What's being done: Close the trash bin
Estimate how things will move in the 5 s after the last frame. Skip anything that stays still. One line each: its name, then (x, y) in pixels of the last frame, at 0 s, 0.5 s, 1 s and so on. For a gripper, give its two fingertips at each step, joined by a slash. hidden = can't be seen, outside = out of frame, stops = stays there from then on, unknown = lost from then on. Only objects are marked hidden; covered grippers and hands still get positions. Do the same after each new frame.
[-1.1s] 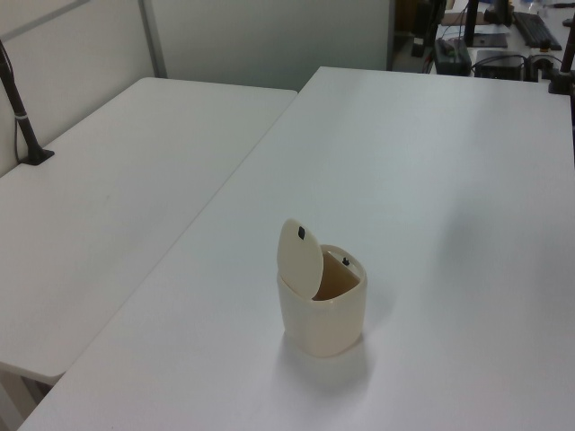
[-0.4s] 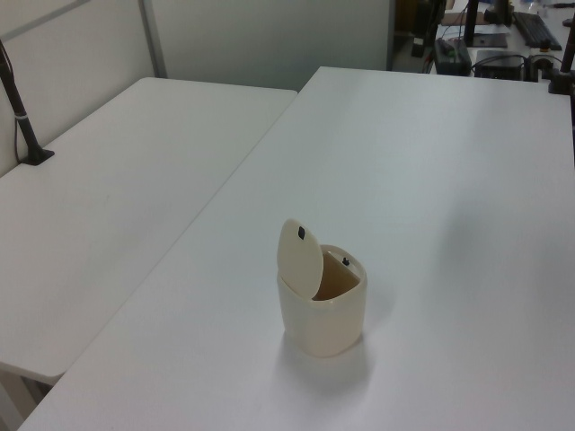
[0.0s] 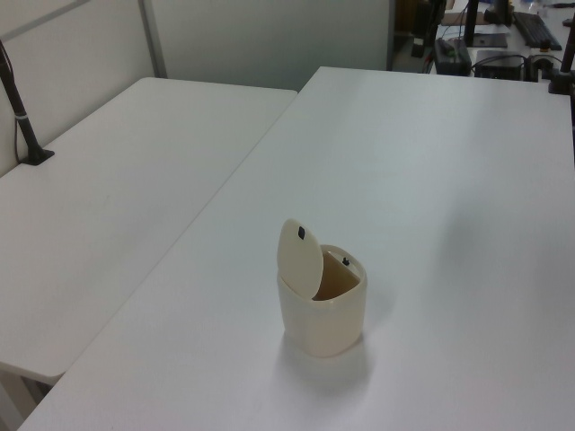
cream trash bin lid: (300, 260) (300, 260) (300, 260) (300, 260) (300, 260) (300, 260) (300, 260) (303, 260) (311, 260) (317, 265) (321, 270)
gripper: (429, 46)/(418, 58) (422, 51)/(411, 64) (392, 74)/(370, 83) (335, 130)/(309, 130) (291, 186)/(290, 186) (278, 226)/(277, 226) (282, 230)/(282, 230) (298, 236)/(298, 236) (319, 230)/(318, 230) (329, 238)/(328, 238) (341, 250)/(341, 250)

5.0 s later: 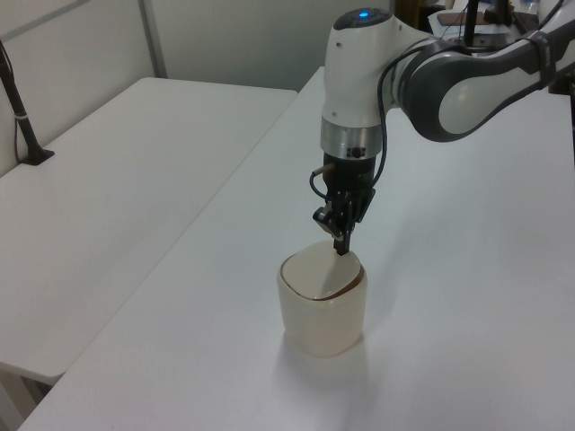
gripper: (341, 249)/(340, 250) (346, 255)/(346, 256) (347, 258)/(346, 258) (347, 259)/(346, 260) (351, 200)/(350, 200) (393, 107)/(392, 107) (419, 64)/(418, 64) (432, 61)/(432, 61) (437, 45)/(431, 50) (442, 32)/(430, 49) (439, 40)/(424, 53)

